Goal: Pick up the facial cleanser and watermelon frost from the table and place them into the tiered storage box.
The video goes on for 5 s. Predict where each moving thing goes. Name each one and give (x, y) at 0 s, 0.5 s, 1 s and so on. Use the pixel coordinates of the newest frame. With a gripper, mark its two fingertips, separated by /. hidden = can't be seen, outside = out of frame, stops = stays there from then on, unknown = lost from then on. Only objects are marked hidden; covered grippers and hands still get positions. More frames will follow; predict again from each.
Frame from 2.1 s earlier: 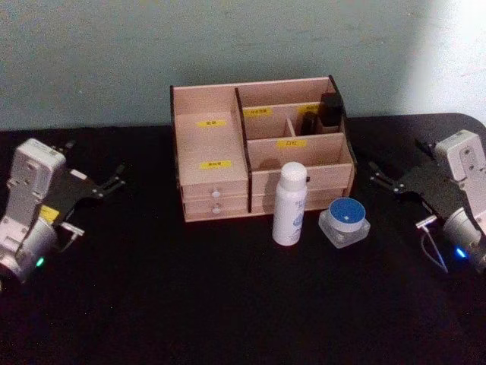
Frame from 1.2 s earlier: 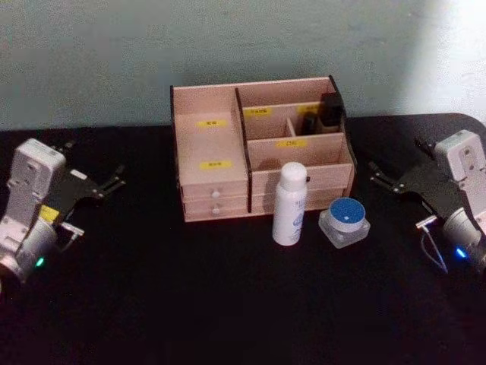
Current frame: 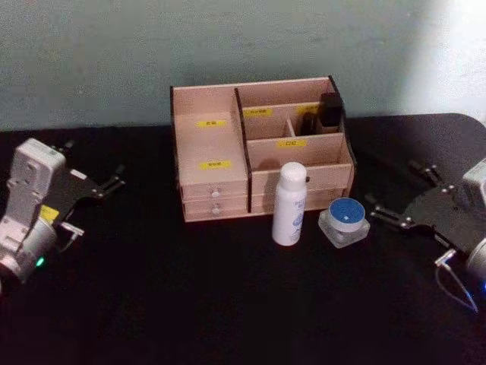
white spray bottle: (289, 204) (289, 204) (289, 204) (289, 204) (289, 204) (289, 204) (289, 204) (290, 204) (291, 203) (291, 202) (290, 190)
robot's right gripper: (368, 197)/(410, 164) (328, 208)/(366, 174) (307, 218)/(342, 184) (292, 220)/(326, 188) (280, 213)/(313, 183) (274, 209)/(307, 179) (270, 208)/(302, 179) (270, 207)/(303, 179) (276, 202)/(296, 183) (276, 201)/(295, 184) (274, 196)/(293, 178)

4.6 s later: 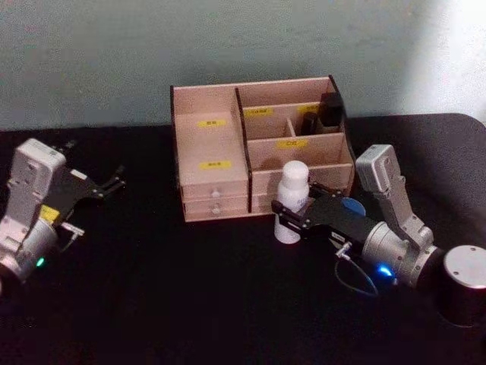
white spray bottle: (292, 202) (290, 186) (289, 143) (288, 112) (286, 94) (279, 92) (276, 93) (276, 97) (276, 104) (276, 108) (276, 108)
robot's right gripper: (276, 201)/(295, 184) (274, 190)/(293, 172) (273, 135)/(294, 119) (275, 104)/(297, 89) (270, 90)/(292, 76) (262, 89)/(283, 76) (262, 90)/(283, 77) (262, 95)/(283, 82) (262, 101)/(282, 90) stops

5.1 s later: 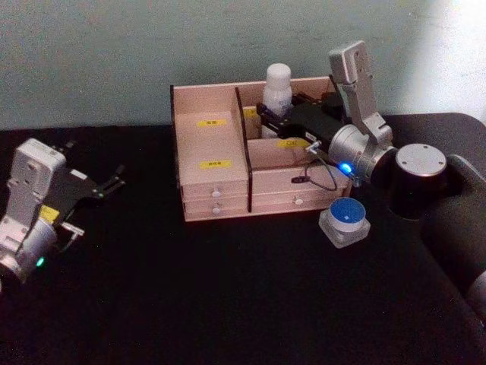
white spray bottle: (276, 108) (275, 115) (274, 119) stops
robot's right gripper: (261, 105)/(283, 92) (255, 109)/(290, 89) (257, 104)/(292, 84) (283, 108)/(319, 83) (330, 152)/(366, 125) (344, 193)/(379, 169) (340, 214)/(374, 191) (336, 223)/(369, 200) stops

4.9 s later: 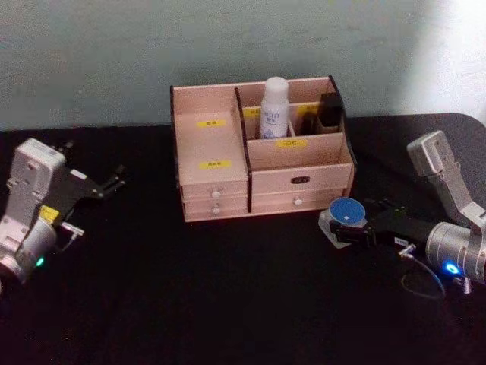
clear jar with blue lid: (345, 223) (345, 222) (345, 221) (345, 221) (342, 220) (317, 204) (285, 180) (254, 160) (230, 150) (216, 145) (209, 143)
robot's right gripper: (334, 224)/(367, 202) (334, 223)/(367, 202) (337, 220)/(362, 204) (338, 220)/(362, 204) (336, 218)/(360, 202) (313, 208)/(335, 189) (278, 180)/(299, 158) (247, 159)/(268, 137) (224, 150)/(244, 128) (208, 144)/(228, 122) (200, 142)/(221, 121)

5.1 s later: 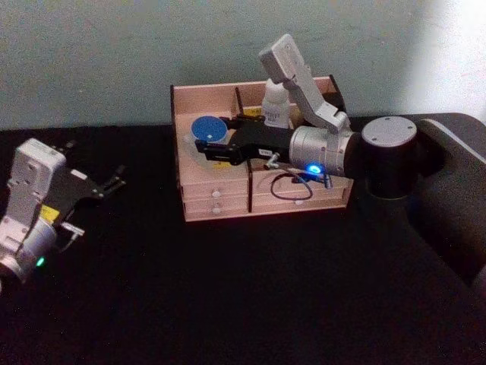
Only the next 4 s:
robot's right gripper: (200, 142)/(220, 121) (199, 140)/(220, 120) (200, 140)/(221, 120) (200, 140)/(220, 121) (196, 144)/(225, 117) (200, 138)/(229, 111) (241, 149)/(271, 117) (333, 164)/(369, 139) (396, 148)/(443, 135)

